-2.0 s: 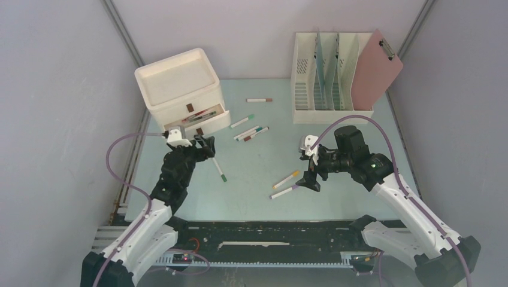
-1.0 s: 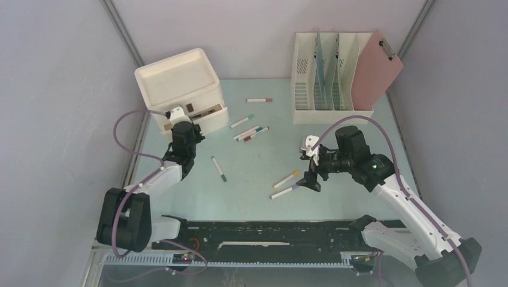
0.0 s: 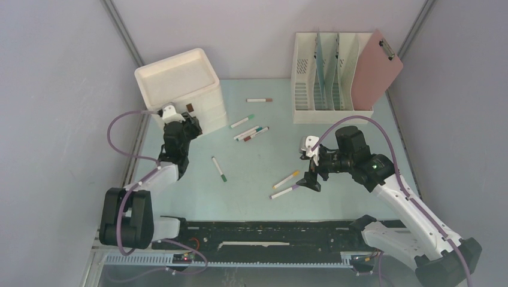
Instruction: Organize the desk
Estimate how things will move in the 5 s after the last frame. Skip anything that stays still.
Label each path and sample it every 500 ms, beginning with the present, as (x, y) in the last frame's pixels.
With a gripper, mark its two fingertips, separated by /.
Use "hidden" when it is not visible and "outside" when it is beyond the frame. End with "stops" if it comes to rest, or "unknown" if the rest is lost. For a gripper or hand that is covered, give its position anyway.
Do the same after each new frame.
white bottom drawer: (194, 120) (194, 120) (194, 120) (194, 120) (194, 120) (193, 119) (194, 122) (197, 132) stops
robot's left gripper: (188, 123)/(197, 119) (191, 130)/(203, 126) (196, 135)/(206, 129) (194, 137)/(204, 127) (195, 136)/(201, 126) (197, 129)/(199, 126) (199, 128)/(199, 128) (205, 141)/(205, 141) (206, 157)/(211, 145) (198, 153)/(209, 145) (194, 159)/(207, 150)
robot's right gripper: (297, 183)/(300, 159) (297, 183)/(300, 159) (297, 183)/(300, 159) (297, 183)/(301, 159) (297, 183)/(301, 159) (297, 183)/(301, 159) (298, 183)/(301, 159) (297, 184)/(300, 160) (297, 184)/(300, 159) (302, 178)/(306, 155) (311, 169)/(320, 147)

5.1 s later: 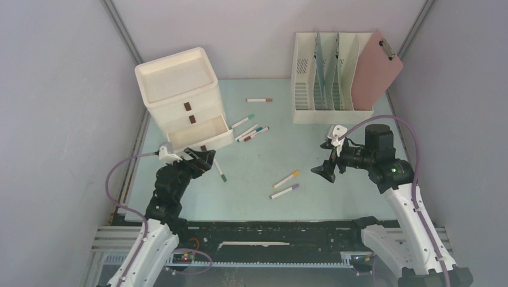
robot's left gripper: (200, 159)/(214, 151) (201, 169)/(221, 161) (203, 168)/(218, 161) (212, 169)/(224, 164) (217, 171)/(225, 169) (219, 167)/(224, 165) (225, 166)/(225, 166) (227, 168)/(227, 168) (228, 160)/(228, 160) (217, 149)/(217, 149) (205, 140)/(205, 140)

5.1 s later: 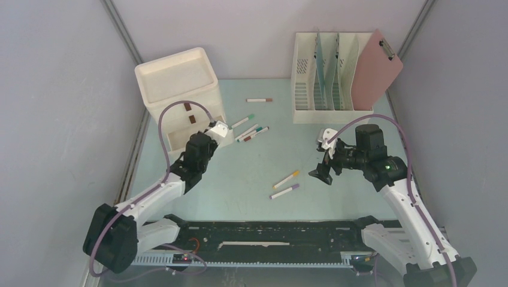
robot's left gripper: (204, 139)/(204, 139) (201, 131)/(201, 131) (197, 129)/(199, 130) (194, 128)/(201, 131) (193, 125)/(206, 128) (203, 137)/(223, 139) (227, 149)/(240, 152) (233, 163)/(245, 167) (225, 164)/(237, 169) (224, 166)/(236, 171) (225, 169)/(237, 173)
robot's right gripper: (309, 173)/(316, 150) (308, 173)/(315, 151) (308, 174)/(315, 152) (308, 174)/(315, 152) (308, 174)/(314, 152) (308, 176)/(314, 153) (308, 177)/(314, 154) (305, 193)/(301, 168) (292, 192)/(283, 173) (284, 184)/(281, 176) (286, 182)/(284, 178)

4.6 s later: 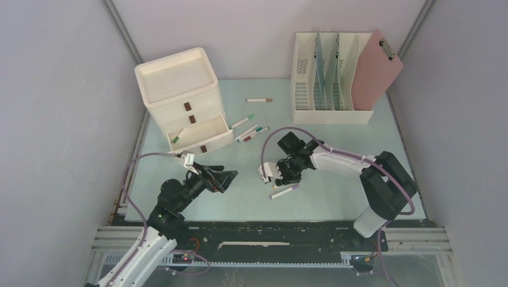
yellow capped marker: (286, 179) (284, 175) (282, 170) (279, 166) (278, 166) (277, 166) (275, 164) (274, 162) (258, 153) (230, 142) (202, 135)
robot's left gripper: (224, 166)/(236, 171) (227, 170)/(238, 173) (230, 166)/(239, 169) (232, 163)/(240, 164) (249, 143)/(258, 151) (265, 145)/(272, 152) (270, 149)/(274, 152) (273, 151)/(273, 151) (261, 144)/(261, 144) (228, 131)/(228, 131) (194, 128)/(194, 128)
robot's right gripper: (285, 184)/(282, 177) (285, 180)/(284, 177) (285, 175)/(285, 175) (280, 165)/(280, 165) (275, 164)/(275, 164) (275, 166)/(275, 166) (274, 162)/(274, 162) (274, 160)/(274, 160) (277, 166)/(274, 156) (280, 163)/(277, 154) (281, 163)/(278, 153)

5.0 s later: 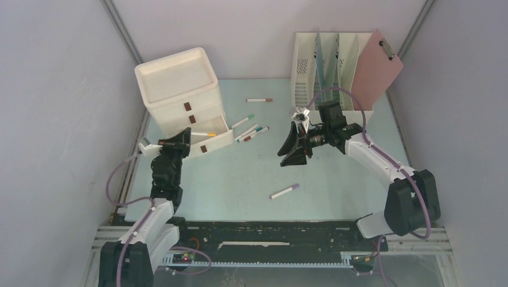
yellow capped marker: (199, 134) (184, 131) hidden hidden hidden hidden hidden hidden hidden hidden hidden
purple capped marker: (284, 191) (284, 191) (284, 191) (284, 191) (284, 191) (284, 191) (284, 191) hidden hidden (283, 175) (282, 170)
robot's left gripper: (188, 128)/(188, 128) (173, 131)/(173, 128) (175, 135)/(172, 118) (168, 132)/(166, 115) (179, 133)/(179, 118) (194, 136)/(196, 128) (215, 146)/(220, 144) (210, 146)/(217, 145) (209, 147)/(217, 146) (211, 148)/(218, 147) (225, 150)/(231, 155)
robot's right gripper: (281, 163)/(278, 153) (281, 163)/(279, 153) (282, 163)/(279, 153) (283, 164)/(280, 153) (284, 166)/(281, 154) (284, 173)/(281, 159) (283, 198)/(276, 185) (285, 194)/(280, 186) (283, 190)/(281, 186) (282, 186)/(282, 186) (280, 164)/(280, 164)

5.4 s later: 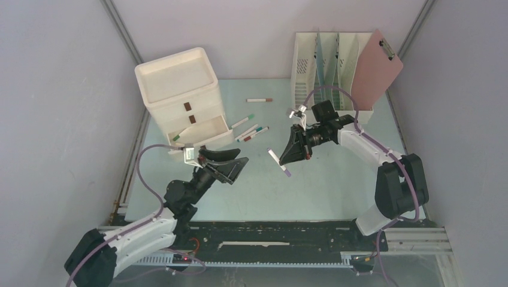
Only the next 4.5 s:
purple capped marker: (279, 163) (279, 163) (279, 164) (276, 165) (260, 160) (228, 147) (192, 137) (184, 134) hidden hidden
robot's left gripper: (240, 149)/(247, 157) (260, 145)/(267, 153) (271, 146)/(275, 149) (275, 149)/(275, 149) (251, 143)/(251, 143) (216, 135)/(216, 135) (174, 135)/(174, 135) (167, 133)/(167, 133) (171, 131)/(171, 124) (168, 133)/(168, 116)

